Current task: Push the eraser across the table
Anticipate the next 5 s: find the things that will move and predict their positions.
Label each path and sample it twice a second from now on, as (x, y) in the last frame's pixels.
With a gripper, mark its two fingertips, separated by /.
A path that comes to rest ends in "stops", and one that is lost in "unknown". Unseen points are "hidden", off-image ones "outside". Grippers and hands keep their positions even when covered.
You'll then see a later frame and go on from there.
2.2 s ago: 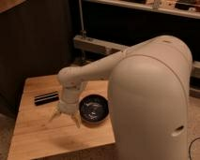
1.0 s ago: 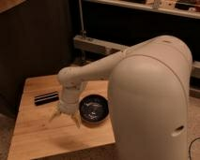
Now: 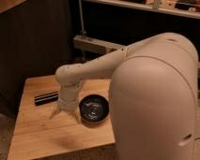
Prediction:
robot's right gripper: (75, 124)/(50, 121) (70, 101)/(60, 100) (75, 97)/(57, 96) (82, 98)/(59, 96) (68, 90)/(54, 90) (47, 81)/(45, 81) (45, 83)/(43, 83) (43, 85)/(41, 85) (43, 88)/(41, 88) (40, 91)/(39, 91) (42, 94)/(40, 94)

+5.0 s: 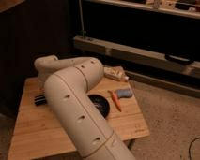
black eraser with white stripes: (47, 98) (47, 98) (47, 98) (48, 100) (46, 105) (46, 109) (47, 113) (46, 118) (46, 125) (48, 126) (50, 128)
robot's right gripper: (42, 94)/(40, 94) (42, 92)/(41, 93) (44, 93)/(43, 93) (48, 96)/(47, 96) (44, 101)/(42, 101) (45, 105)/(43, 105) (44, 108)/(43, 109) (44, 114)/(42, 114) (41, 121)/(39, 121) (44, 126)/(43, 127) (45, 123)/(44, 123)

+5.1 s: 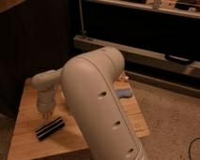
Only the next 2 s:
black eraser with white stripes: (50, 129) (50, 129) (50, 129) (55, 133) (60, 137)
robot's right gripper: (44, 121)/(42, 121) (41, 118)/(39, 119) (42, 122)/(41, 122) (47, 128)/(45, 129) (56, 135)/(55, 136)

